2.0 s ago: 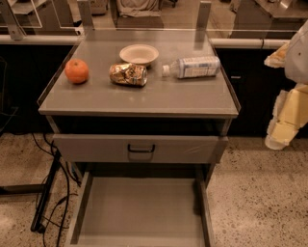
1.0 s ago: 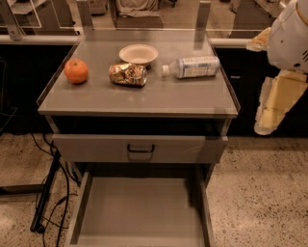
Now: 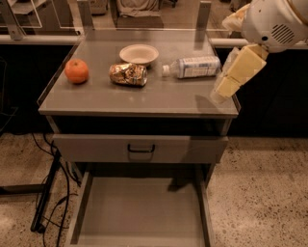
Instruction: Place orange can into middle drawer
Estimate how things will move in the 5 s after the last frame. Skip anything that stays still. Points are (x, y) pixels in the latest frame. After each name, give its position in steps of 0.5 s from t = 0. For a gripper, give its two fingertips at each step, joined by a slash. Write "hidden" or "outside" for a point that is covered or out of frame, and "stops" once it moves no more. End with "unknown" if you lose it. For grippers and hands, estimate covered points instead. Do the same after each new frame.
robot gripper: (215, 100)/(224, 24) (199, 93)/(208, 21) (172, 80)/(182, 16) (158, 79)/(171, 22) (150, 82)/(165, 30) (137, 86)/(153, 38) (125, 90)/(140, 47) (122, 95)/(135, 53) (122, 92)/(133, 55) (123, 87)/(129, 66) (123, 87)/(129, 67)

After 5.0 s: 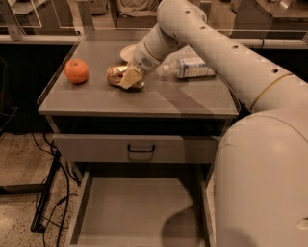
orange can: (126, 78) (126, 77) (128, 74) (137, 66) (148, 70) (158, 82) (165, 97) (162, 112) (157, 138) (152, 156) (148, 167)
robot gripper: (123, 87)/(129, 67) (123, 86)/(130, 66) (125, 84)/(131, 63) (134, 76)/(141, 54) (145, 81)/(153, 55) (155, 94)/(163, 65) (162, 111)/(170, 82) (158, 125)/(166, 96) (154, 152)/(161, 124) (149, 168)/(156, 143) (145, 179)/(152, 155)

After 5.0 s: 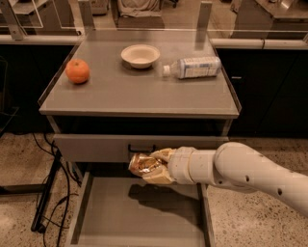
orange can: (148, 167) (148, 173) (147, 179) (146, 187) (145, 195) (145, 201) (145, 206) (144, 207) (144, 207) (145, 206) (143, 210)
robot gripper: (145, 179)/(152, 155) (145, 184)/(151, 162) (144, 190)/(150, 169) (142, 197)/(149, 177) (142, 204)/(148, 186) (142, 210)/(149, 192) (142, 214)/(149, 196) (141, 215)/(148, 197) (141, 215)/(148, 197) (141, 216)/(151, 193) (139, 225)/(158, 186)

